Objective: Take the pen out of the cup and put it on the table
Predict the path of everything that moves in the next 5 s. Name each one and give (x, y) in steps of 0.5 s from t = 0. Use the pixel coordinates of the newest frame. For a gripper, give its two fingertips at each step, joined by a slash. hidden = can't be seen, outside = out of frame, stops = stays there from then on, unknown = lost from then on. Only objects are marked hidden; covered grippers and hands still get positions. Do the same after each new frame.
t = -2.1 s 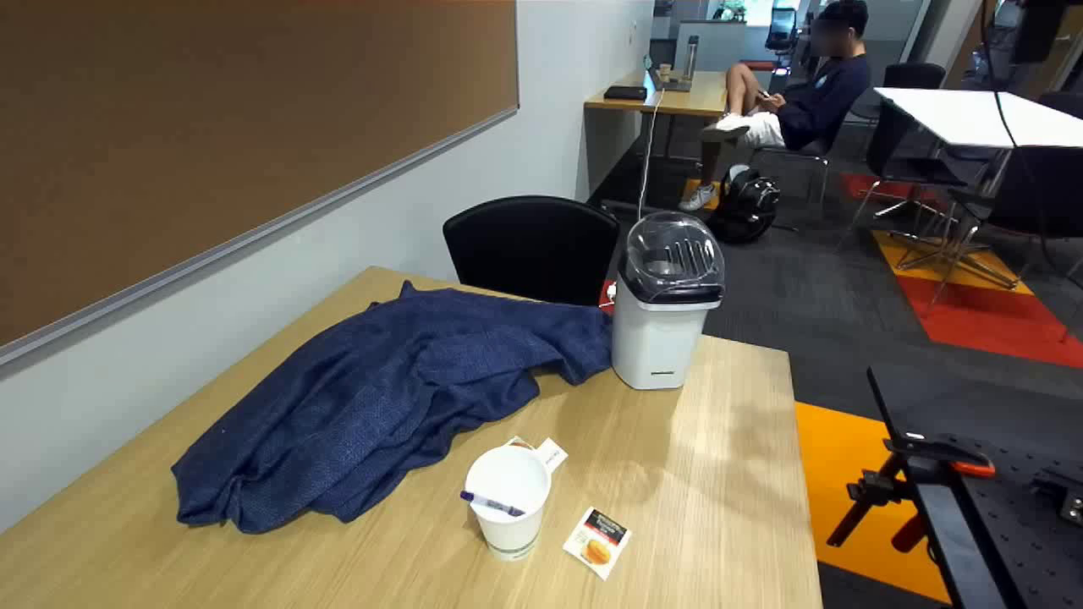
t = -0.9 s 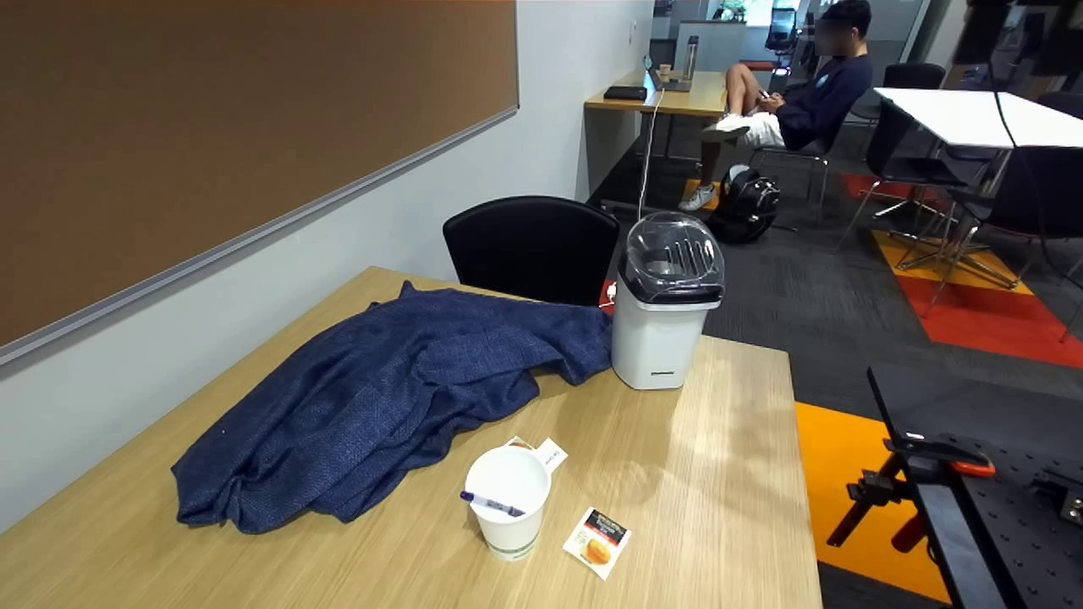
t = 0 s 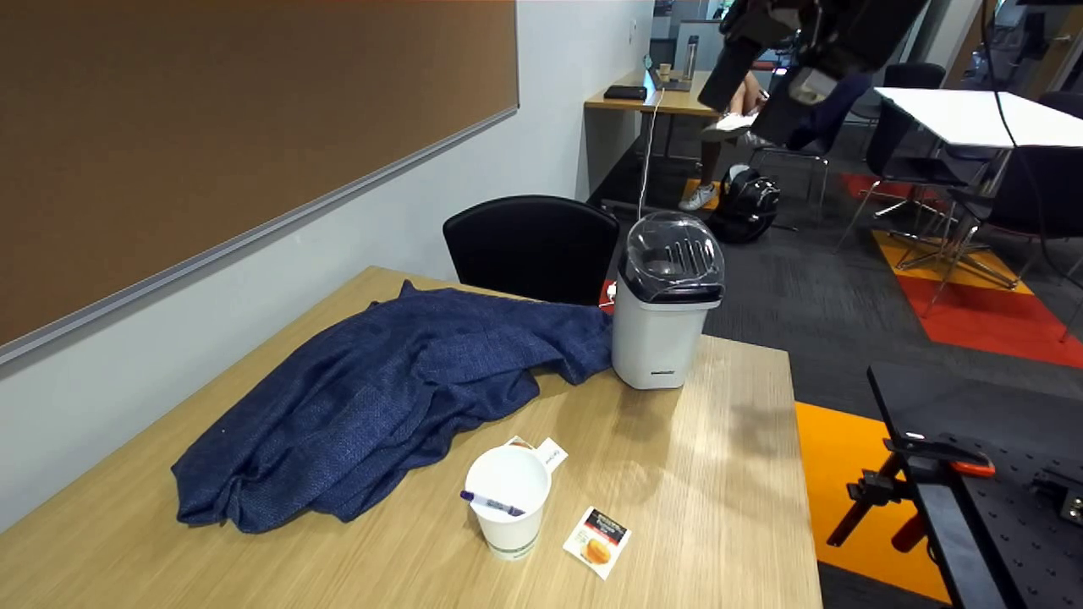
gripper: (705, 104)/(757, 135) (640, 204)/(715, 255) (619, 254)/(693, 308) (611, 267)/(692, 323) (572, 307)/(650, 370) (538, 338)/(592, 405) (540, 375)/(583, 435) (539, 402)/(573, 452) (522, 422)/(548, 463) (510, 433)/(529, 471) (506, 442)/(523, 479)

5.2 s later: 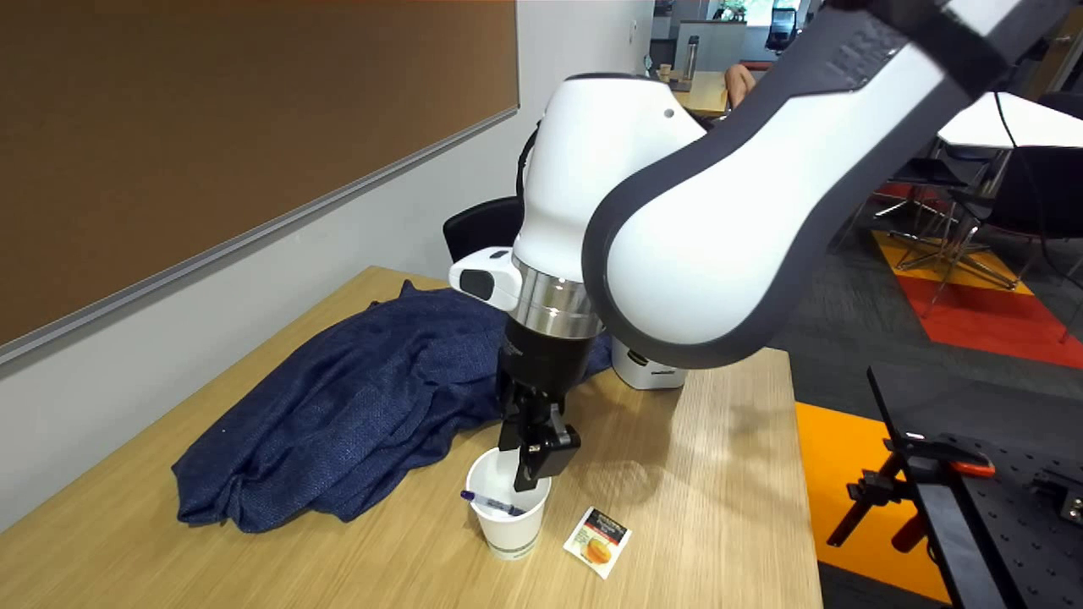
purple pen: (494, 504) (494, 504) (494, 504) (494, 504) (494, 504) (494, 507) (492, 506) (488, 492) (508, 456) (570, 403) (643, 375)
gripper: (507, 447)/(523, 483) (505, 454)/(520, 489) (499, 467)/(512, 501) (490, 471)/(502, 503) (488, 475)/(498, 503) (490, 493)/(499, 518) (489, 508)/(492, 516) (475, 487)/(478, 495) (487, 452)/(490, 461) (544, 379)/(548, 388) (638, 362)/(642, 370)

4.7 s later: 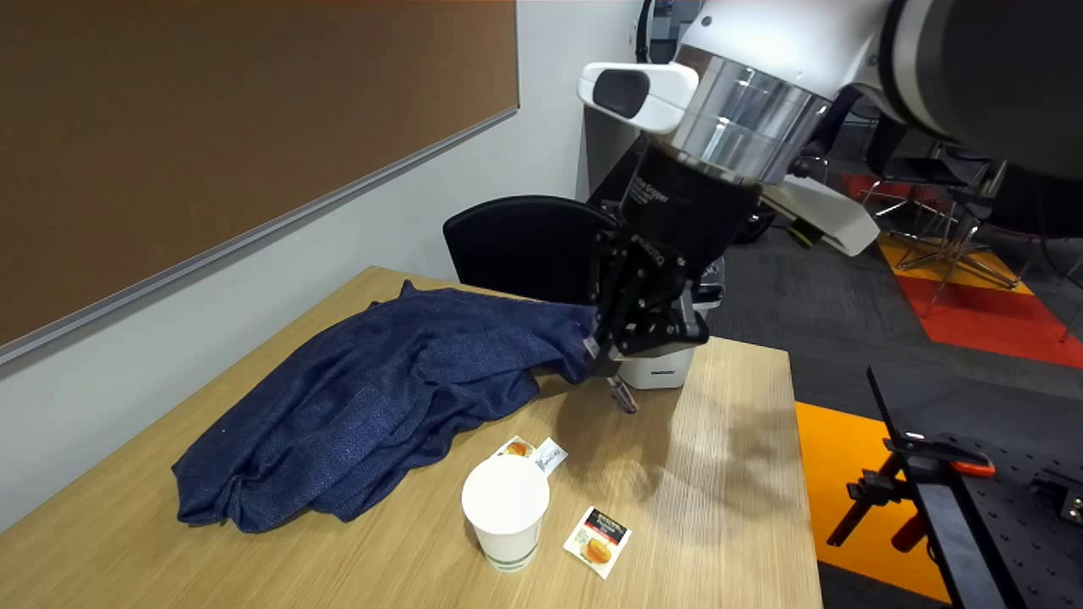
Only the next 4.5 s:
purple pen: (611, 376) (666, 374) (663, 374) (647, 388) (649, 424) (653, 461) (650, 494) (629, 507) (619, 518) (619, 518)
gripper: (592, 361)/(597, 369) (653, 366)/(657, 373) (649, 365)/(653, 372) (629, 369)/(629, 375) (635, 396)/(633, 402) (643, 440)/(640, 446) (638, 468)/(634, 474) (634, 457)/(617, 483) (639, 414)/(607, 461) (669, 339)/(636, 384)

